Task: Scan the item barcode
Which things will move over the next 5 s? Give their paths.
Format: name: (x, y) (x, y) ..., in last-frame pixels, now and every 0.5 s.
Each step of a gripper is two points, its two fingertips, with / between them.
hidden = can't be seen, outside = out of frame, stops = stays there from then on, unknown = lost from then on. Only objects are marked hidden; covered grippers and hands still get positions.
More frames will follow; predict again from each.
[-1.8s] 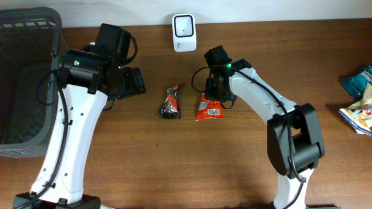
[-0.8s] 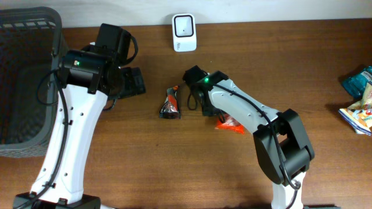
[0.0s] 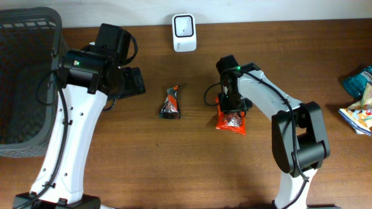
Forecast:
red snack packet: (231, 115) (249, 129) (237, 120) (234, 118) (231, 118) (229, 118) (230, 118) (230, 117) (224, 107) stops
robot's right gripper: (229, 112)/(238, 111) (240, 134)/(260, 135) (201, 113)/(219, 117) (234, 113)/(254, 111) (226, 117)/(249, 117) (226, 124)/(242, 115) (229, 119)/(237, 119) (229, 122)/(239, 121) (228, 105)/(229, 105) (221, 105)/(234, 104) (227, 107)/(228, 107)

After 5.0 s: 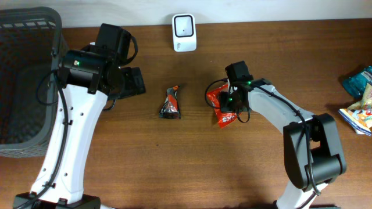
red snack packet: (224, 105) (212, 57) (212, 21) (260, 32) (308, 44) (337, 98) stops
small black and orange packet: (170, 104) (170, 104) (170, 104) (170, 104) (170, 104) (170, 104) (170, 104) (170, 104) (171, 104) (177, 98) (179, 79)
robot's right gripper: (227, 107)/(228, 107) (218, 68)/(219, 68) (195, 19)/(195, 19) (187, 25)/(188, 26) (312, 45)/(312, 45) (350, 69)/(365, 91) (215, 61)/(237, 65) (162, 92)/(180, 92) (169, 101)/(176, 101) (176, 96)/(178, 96) (181, 81)/(181, 81)

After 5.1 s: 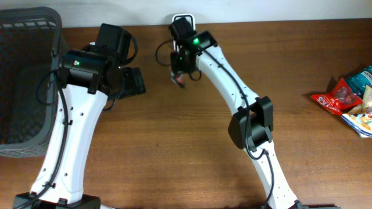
small black and orange packet: (179, 75) hidden hidden hidden (360, 96) stops
robot's right gripper: (181, 67)/(181, 67) (190, 12)/(190, 12) (197, 26)/(197, 26) (350, 59)/(350, 59) (357, 85)/outside (320, 103)/(352, 126) (297, 141)/(329, 161) (242, 137)/(265, 126) (246, 135)/(273, 122) (260, 127)/(289, 124) (262, 127)/(292, 123)

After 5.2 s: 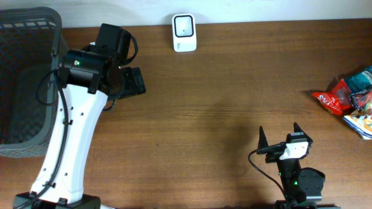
robot's left gripper: (100, 94)/(134, 84) (99, 94)/(134, 84) (95, 100)/(131, 92) (106, 108)/(140, 110) (99, 134)/(131, 137) (86, 133)/(119, 130) stops

